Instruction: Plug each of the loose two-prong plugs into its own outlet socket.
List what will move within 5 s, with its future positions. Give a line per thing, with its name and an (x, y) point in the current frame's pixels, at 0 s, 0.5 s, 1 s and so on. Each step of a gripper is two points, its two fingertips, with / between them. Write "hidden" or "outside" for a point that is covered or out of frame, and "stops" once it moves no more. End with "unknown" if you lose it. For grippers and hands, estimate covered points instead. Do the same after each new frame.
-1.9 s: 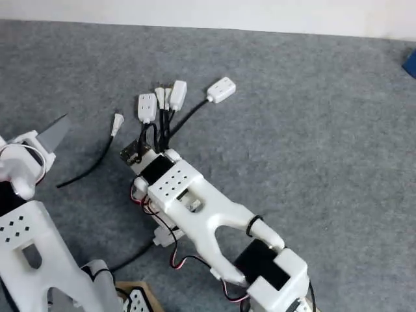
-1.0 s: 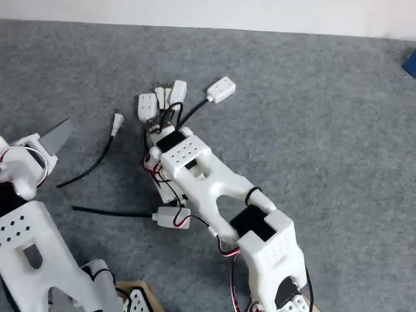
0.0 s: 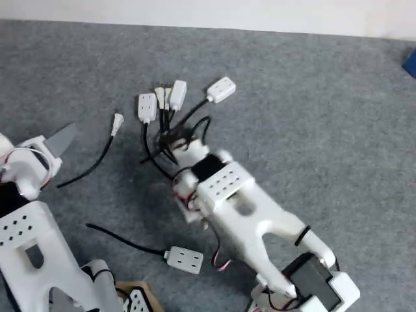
white outlet socket with black cord: (160, 252) (160, 252) (160, 252) hidden hidden hidden hidden (156, 214) stops
left gripper: (73, 123)/(77, 130) (116, 229)/(140, 255) (158, 244)/(160, 278) (157, 245)/(158, 269) (155, 245)/(156, 260) (155, 231)/(156, 240) (151, 208)/(156, 217) (125, 192)/(141, 202) (96, 178)/(113, 184) (132, 188)/(155, 201) (154, 189)/(184, 205)
right gripper: (201, 218)/(210, 211) (249, 187)/(260, 184) (248, 190)/(259, 188) (248, 190)/(259, 188) (248, 190)/(259, 188) (247, 191)/(258, 188) (244, 191)/(255, 188) (232, 190)/(243, 186) (209, 186)/(219, 180) (206, 190)/(216, 184) (214, 179)/(241, 177)

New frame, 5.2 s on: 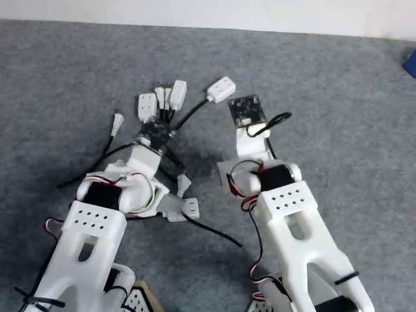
white two-prong plug with black cord: (198, 214) (198, 214) (195, 216) (169, 219) (172, 191) (217, 171) hidden hidden (221, 171) (220, 175) (219, 180)
left gripper: (153, 188)/(186, 205) (148, 183)/(179, 193) (160, 176)/(188, 188) (173, 182)/(184, 191) (188, 161)/(195, 167) (225, 132)/(232, 138) (247, 140)/(269, 158) (179, 143)/(205, 159) (107, 142)/(133, 154) (105, 146)/(132, 154) (104, 145)/(133, 152)
right gripper: (214, 175)/(250, 174) (190, 189)/(224, 185) (221, 189)/(255, 186) (228, 189)/(261, 187) (228, 189)/(262, 187) (288, 174)/(320, 181) (289, 173)/(321, 176) (246, 155)/(277, 156) (208, 139)/(235, 137) (214, 147)/(232, 141) (216, 151)/(227, 145)

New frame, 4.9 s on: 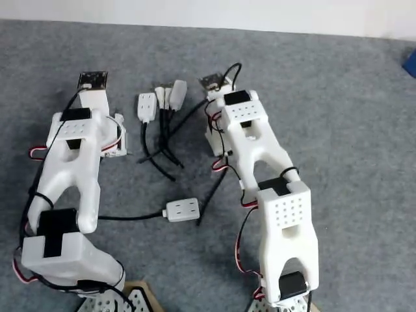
white two-prong plug with black cord: (220, 177) (216, 194) (212, 221) (199, 219) (190, 214) (185, 218) (194, 218) (201, 214) (200, 211) (199, 211) (196, 207)
left gripper: (104, 148)/(131, 155) (105, 135)/(140, 141) (112, 128)/(155, 131) (121, 147)/(170, 145) (128, 161)/(180, 155) (130, 167)/(178, 167) (133, 171)/(179, 174) (134, 173)/(180, 178) (141, 178)/(182, 185) (135, 176)/(178, 181) (121, 172)/(170, 170)
right gripper: (219, 151)/(230, 145) (205, 150)/(214, 144) (204, 190)/(212, 184) (200, 193)/(208, 187) (198, 192)/(206, 185) (193, 199)/(201, 192) (186, 196)/(194, 188) (189, 193)/(198, 186) (191, 196)/(199, 190) (193, 201)/(201, 194) (194, 204)/(203, 197)

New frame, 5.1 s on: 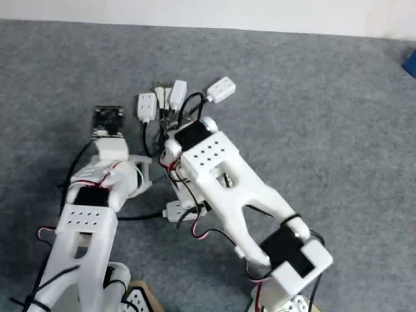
white two-prong plug with black cord: (194, 204) (184, 200) (186, 203) (185, 228) (221, 226) (242, 222) (238, 225) (233, 220) (192, 205) (181, 205) (192, 197)
left gripper: (120, 172)/(168, 169) (113, 172)/(162, 159) (111, 172)/(165, 153) (111, 172)/(165, 152) (111, 172)/(165, 152) (111, 172)/(165, 152) (109, 171)/(164, 152) (101, 170)/(156, 150) (92, 157)/(150, 152) (88, 153)/(150, 150) (95, 155)/(153, 156)
right gripper: (194, 204)/(202, 197) (184, 199)/(192, 192) (185, 204)/(194, 197) (182, 211)/(194, 203) (209, 201)/(221, 194) (221, 202)/(232, 194) (216, 205)/(226, 197) (217, 189)/(226, 183) (175, 169)/(183, 162) (175, 177)/(183, 170) (174, 180)/(182, 173)

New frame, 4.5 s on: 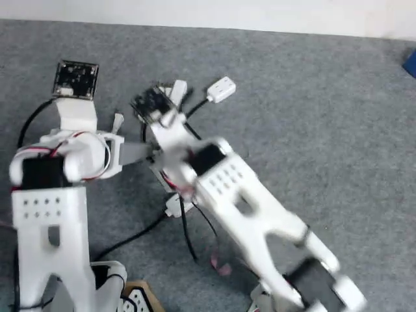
white outlet socket with black cord: (161, 219) (161, 219) (161, 219) (161, 219) (161, 219) (161, 219) (161, 219) (161, 219) (154, 224) (152, 227) (152, 228)
white two-prong plug with black cord: (181, 205) (192, 197) (202, 190) (213, 182) (212, 185) (213, 171) (217, 182) (218, 185) (218, 186) (222, 193) (227, 201)
left gripper: (88, 153)/(150, 150) (95, 155)/(153, 156) (102, 158)/(156, 161) (109, 161)/(160, 166) (102, 160)/(155, 159) (100, 160)/(153, 157) (100, 160)/(153, 157) (104, 160)/(155, 160) stops
right gripper: (175, 177)/(183, 170) (174, 180)/(182, 173) (173, 183)/(182, 176) (172, 187)/(181, 179) (183, 185)/(192, 178) (226, 168)/(237, 163) (259, 173)/(280, 163) (214, 189)/(232, 175) (187, 193)/(200, 182) (189, 192)/(199, 183) (197, 190)/(205, 182)

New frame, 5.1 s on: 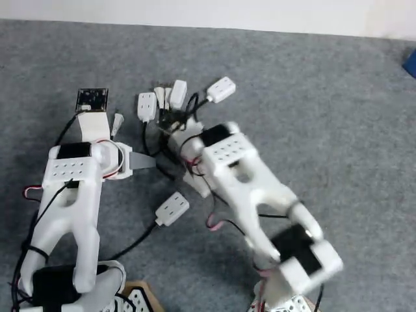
white two-prong plug with black cord: (228, 203) hidden hidden hidden (218, 190) (210, 211) (211, 222) (206, 216) (196, 221) (196, 226) (200, 231)
left gripper: (106, 161)/(156, 162) (122, 159)/(169, 167) (130, 158)/(176, 168) (108, 155)/(157, 155) (91, 156)/(143, 148) (89, 159)/(141, 152) stops
right gripper: (198, 189)/(206, 182) (193, 193)/(201, 186) (188, 197)/(197, 189) (186, 200)/(194, 191) (180, 199)/(188, 191) (175, 205)/(183, 197) (185, 204)/(192, 197) (181, 197)/(189, 190) (171, 208)/(180, 201) (172, 212)/(180, 205) (176, 214)/(184, 206)

